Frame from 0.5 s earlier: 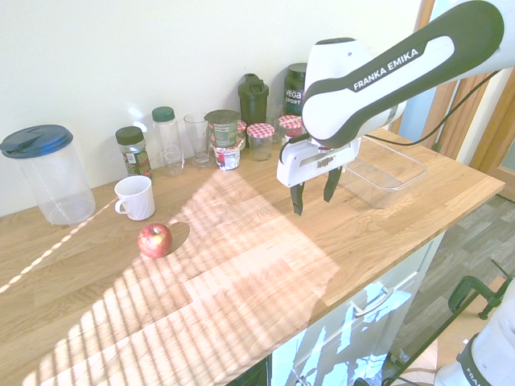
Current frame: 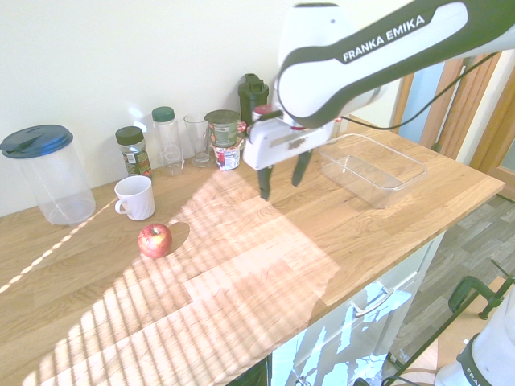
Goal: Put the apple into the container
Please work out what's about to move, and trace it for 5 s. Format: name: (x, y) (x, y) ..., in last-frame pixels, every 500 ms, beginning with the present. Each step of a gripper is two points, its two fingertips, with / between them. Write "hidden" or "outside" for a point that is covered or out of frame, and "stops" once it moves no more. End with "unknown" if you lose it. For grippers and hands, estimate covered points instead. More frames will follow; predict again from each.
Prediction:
red apple: (154, 240) (154, 240) (154, 240) (155, 240) (155, 240) (154, 229) (187, 173) (292, 124) (341, 132) (381, 151) (366, 159)
robot gripper: (266, 199)/(295, 186) (224, 218)/(252, 199) (182, 236)/(209, 213) (148, 251)/(175, 225) (148, 257)/(173, 233) (146, 246)/(171, 224) (177, 187)/(205, 171) (280, 136)/(306, 125) (328, 142)/(353, 134) (370, 161)/(393, 154) (356, 168)/(378, 162)

